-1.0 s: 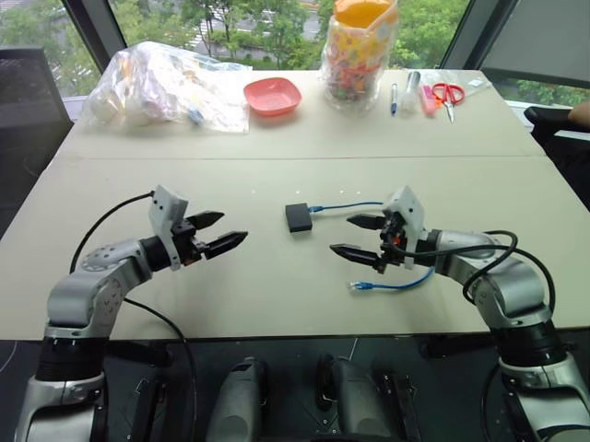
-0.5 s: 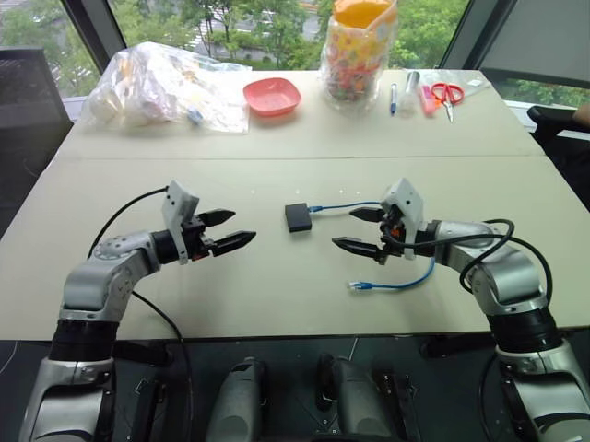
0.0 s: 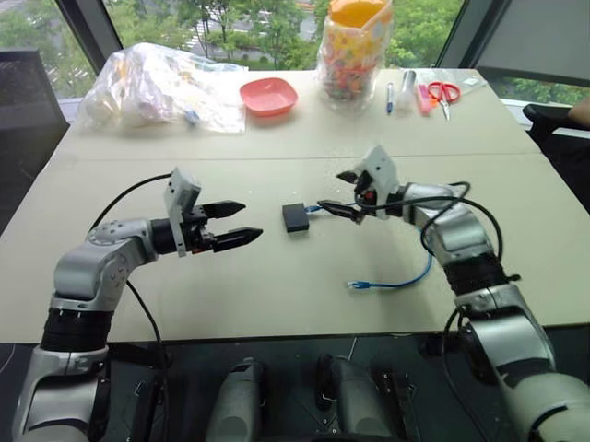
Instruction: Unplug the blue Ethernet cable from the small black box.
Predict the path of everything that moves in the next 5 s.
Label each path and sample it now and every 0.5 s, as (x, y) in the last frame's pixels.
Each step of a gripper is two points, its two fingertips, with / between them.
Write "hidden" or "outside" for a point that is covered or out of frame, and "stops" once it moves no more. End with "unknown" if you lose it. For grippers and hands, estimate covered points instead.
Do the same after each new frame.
small black box: (298, 217) (289, 218) (293, 195) (289, 138) (285, 140) (280, 145) (289, 142) (295, 151) (280, 143) (266, 136) (260, 137)
blue Ethernet cable: (388, 245) (380, 244) (385, 238) (379, 208) (374, 210) (371, 212) (376, 204) (384, 206) (392, 205) (400, 203) (412, 213)
left gripper: (246, 205)/(264, 230) (236, 213)/(256, 236) (226, 194)/(248, 213) (261, 134)/(273, 136) (269, 134)/(277, 137) (274, 138)/(279, 141) (279, 135)/(285, 136) (288, 143)/(293, 145) (272, 137)/(278, 137) (257, 130)/(262, 130) (252, 130)/(258, 132)
right gripper: (336, 176)/(316, 203) (317, 193)/(303, 215) (316, 189)/(314, 193) (314, 129)/(312, 134) (313, 126)/(307, 144) (330, 122)/(315, 157) (319, 152)/(313, 150) (316, 144)/(311, 143) (332, 140)/(327, 140) (348, 137)/(343, 138) (378, 145)/(372, 147)

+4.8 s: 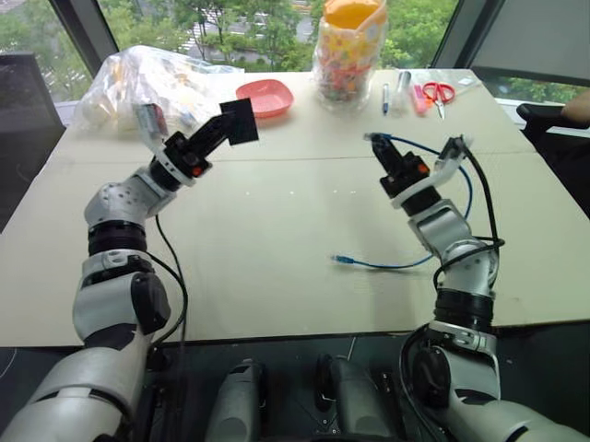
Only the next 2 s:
small black box: (240, 122) (291, 159) (317, 173) (307, 181) (302, 187)
blue Ethernet cable: (413, 206) (410, 222) (413, 229) stops
left gripper: (230, 116)/(235, 114) (286, 152)/(292, 158) (314, 165)/(321, 174) (301, 166)/(315, 186) (279, 174)/(296, 203)
right gripper: (378, 134)/(372, 137) (379, 161)/(372, 163) (365, 192)/(347, 200) (361, 205)/(336, 216) (365, 204)/(341, 216)

